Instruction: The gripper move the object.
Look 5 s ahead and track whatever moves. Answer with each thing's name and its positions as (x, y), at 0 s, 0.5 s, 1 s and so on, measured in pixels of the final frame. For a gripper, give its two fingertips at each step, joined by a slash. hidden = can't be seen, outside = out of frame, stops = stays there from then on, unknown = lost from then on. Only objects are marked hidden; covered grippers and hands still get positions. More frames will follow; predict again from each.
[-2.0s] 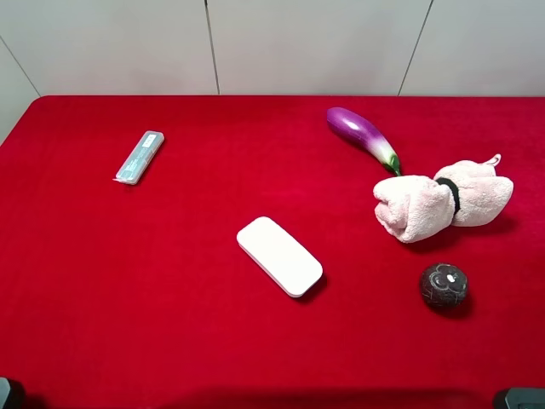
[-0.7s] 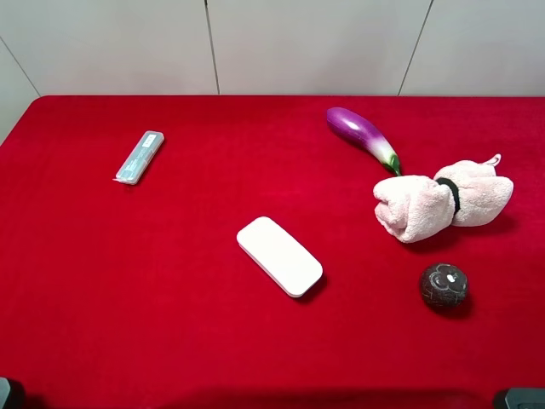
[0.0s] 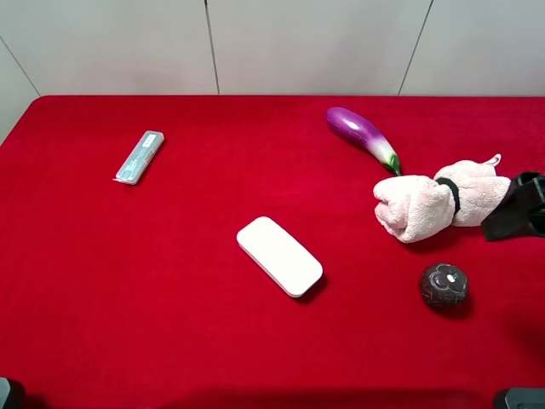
dark round mangosteen: (444, 285) (444, 285) (444, 285) (444, 285) (444, 285) (443, 285) (443, 285) (451, 276) (468, 247) (457, 197) (392, 159)
black robot gripper: (485, 238)/(543, 233) (457, 254)/(535, 248) (423, 275)/(495, 264) (412, 291)/(482, 283) (408, 297)/(472, 288) (415, 298)/(468, 287) (420, 298)/(465, 287) (426, 288)/(474, 277) (439, 258)/(494, 245) (428, 211)/(484, 199) (363, 173)/(416, 160)

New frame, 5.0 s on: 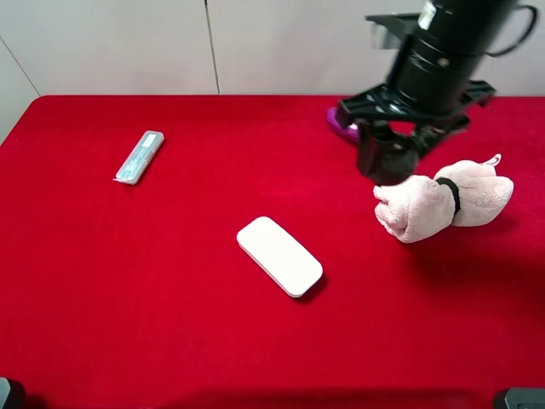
dark round mangosteen: (392, 159) (311, 124) (252, 120) (205, 118) (181, 123) (164, 128) (167, 140) (172, 147) stops
black robot gripper: (363, 173)/(416, 160) (287, 138)/(334, 128) (229, 134)/(272, 123) (184, 132)/(223, 122) (162, 135)/(198, 125) (147, 141)/(181, 130) (152, 151)/(184, 140) (157, 159)/(188, 146) (157, 162)/(193, 146) (153, 163)/(202, 141) (155, 160)/(205, 136)

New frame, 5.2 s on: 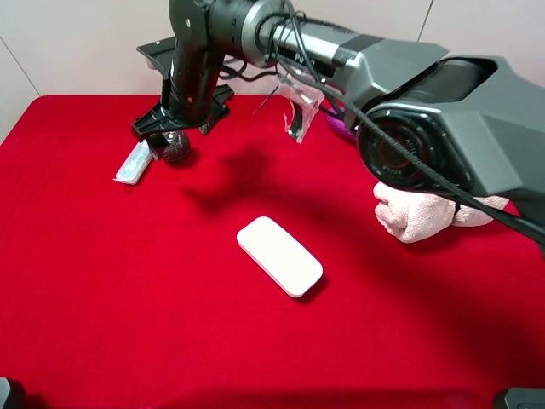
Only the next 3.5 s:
black robot gripper: (156, 159)/(205, 134) (166, 137)/(218, 106) (161, 86)/(220, 54) (216, 106)/(277, 66) (329, 159)/(385, 96) (443, 212)/(493, 126) (527, 228)/(543, 145) outside

